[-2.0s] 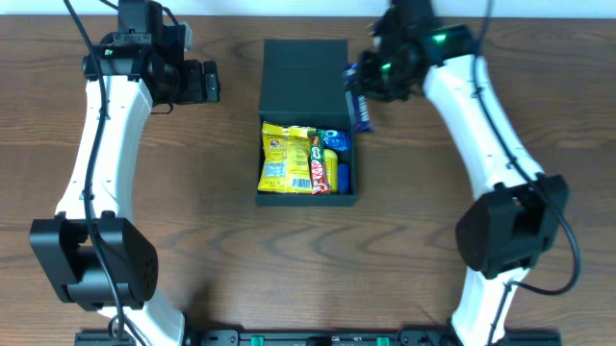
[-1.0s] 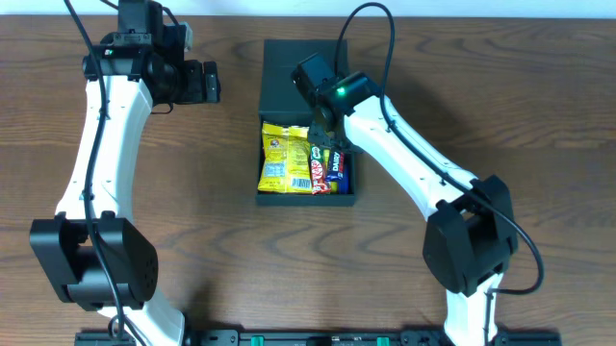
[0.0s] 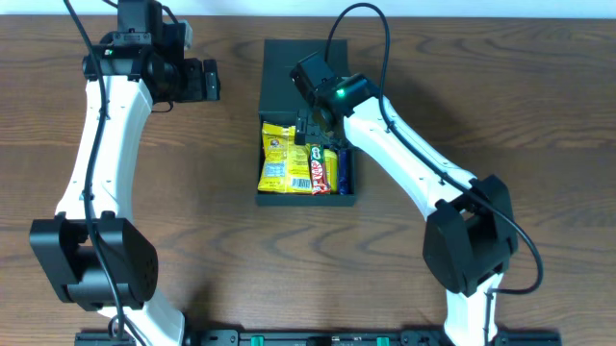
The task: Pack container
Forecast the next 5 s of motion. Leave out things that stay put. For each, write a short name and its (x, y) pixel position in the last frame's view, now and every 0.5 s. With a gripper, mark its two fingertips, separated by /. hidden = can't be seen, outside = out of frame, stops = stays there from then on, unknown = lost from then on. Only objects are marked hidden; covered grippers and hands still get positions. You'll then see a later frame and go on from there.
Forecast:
dark green box with hinged lid: (306, 123) (306, 123) (306, 123) (306, 123) (306, 123) (306, 123) (307, 119) (307, 101) (307, 128) (307, 156) (307, 156)
left gripper: (217, 94)/(216, 66) (219, 85)/(219, 67) (231, 94)/(230, 82) (242, 99)/(239, 91) (250, 95)/(248, 89) (259, 92)/(256, 87) (257, 88)/(255, 83) (258, 62)/(257, 56) (261, 56)/(261, 51) (265, 51)/(265, 47) (252, 56)/(251, 51)
right gripper: (299, 140)/(350, 144) (316, 113)/(360, 125) (347, 109)/(367, 117) (364, 106)/(369, 109) (358, 103)/(362, 102) (353, 100)/(355, 95) (350, 86)/(350, 79) (357, 80)/(357, 73) (355, 74)/(355, 68) (353, 67)/(353, 63) (375, 78)/(375, 73)

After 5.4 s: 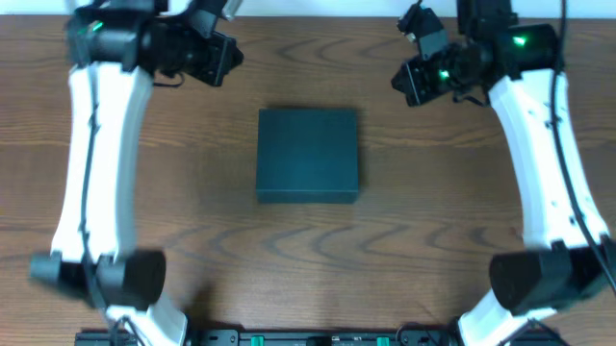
left gripper: (242, 61)/(241, 54) (209, 94)/(206, 86) (230, 247)/(197, 240) (243, 261)/(185, 252) (234, 257)/(165, 249) (211, 228)/(140, 230) (205, 219)/(137, 227) stops
right gripper: (393, 86)/(393, 81) (438, 129)/(441, 122) (416, 295)/(443, 274) (405, 313)/(453, 275) (405, 313)/(452, 275) (404, 313)/(451, 275) (404, 313)/(451, 275) (404, 313)/(451, 275) (404, 313)/(451, 275) (412, 306)/(465, 273) (406, 269)/(459, 241)

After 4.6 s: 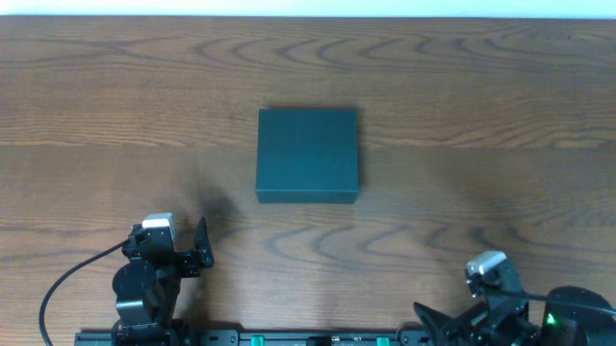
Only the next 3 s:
right gripper: (414, 304)/(468, 273) (404, 260)/(457, 233) (398, 252)/(448, 229) (393, 253)/(439, 234) stops

